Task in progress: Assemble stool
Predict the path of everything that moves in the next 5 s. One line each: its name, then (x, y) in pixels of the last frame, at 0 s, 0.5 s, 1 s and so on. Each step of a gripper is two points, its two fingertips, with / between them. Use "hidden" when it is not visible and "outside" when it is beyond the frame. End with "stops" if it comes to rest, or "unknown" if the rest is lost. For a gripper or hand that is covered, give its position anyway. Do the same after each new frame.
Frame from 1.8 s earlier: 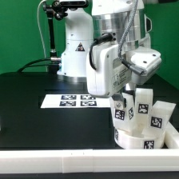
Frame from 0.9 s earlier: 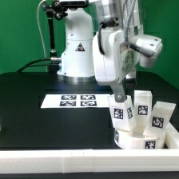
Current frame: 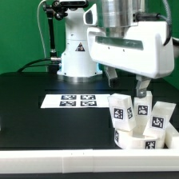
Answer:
white stool leg: (122, 113) (122, 113) (122, 113) (122, 113) (122, 113) (122, 113) (122, 113) (122, 113) (121, 114) (124, 115) (126, 115)
gripper: (116, 88)/(138, 96) (111, 89)/(140, 94) (106, 94)/(141, 93) (104, 98)/(135, 92) (108, 101)/(130, 93) (112, 102)/(129, 93) (114, 103)/(132, 94) (114, 107)/(128, 99) (116, 106)/(126, 101) (114, 105)/(128, 102) (118, 103)/(136, 104)

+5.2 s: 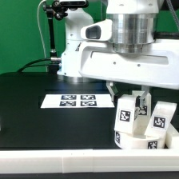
white stool leg: (127, 115) (129, 116) (130, 116) (132, 117) stops
gripper: (119, 103)/(136, 105) (125, 102)/(138, 106) (128, 102)/(137, 107) (131, 103)/(133, 108) (137, 105)/(131, 109) (142, 97)/(137, 106) (139, 95)/(146, 103) (125, 97)/(154, 103) (121, 99)/(156, 102) (121, 101)/(156, 99) (123, 103)/(153, 98)

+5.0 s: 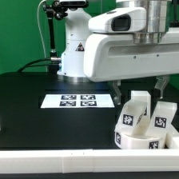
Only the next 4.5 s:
white stool leg: (131, 118) (130, 119) (128, 119) (127, 119) (127, 119) (128, 120) (128, 119) (126, 119) stops
white stool leg: (161, 120) (160, 120) (159, 120) (159, 120) (160, 120) (164, 118) (163, 117) (164, 119) stops
white stool leg: (141, 109) (140, 109) (138, 109) (137, 109) (138, 109) (137, 108) (135, 108) (137, 109) stops
gripper: (123, 103)/(153, 98) (120, 106)/(144, 100) (115, 110)/(140, 103) (120, 108)/(134, 105) (118, 107)/(135, 106) (121, 105)/(139, 108) (123, 104)/(137, 108) (122, 104)/(133, 109) (108, 84)/(131, 92) (110, 87)/(133, 96)

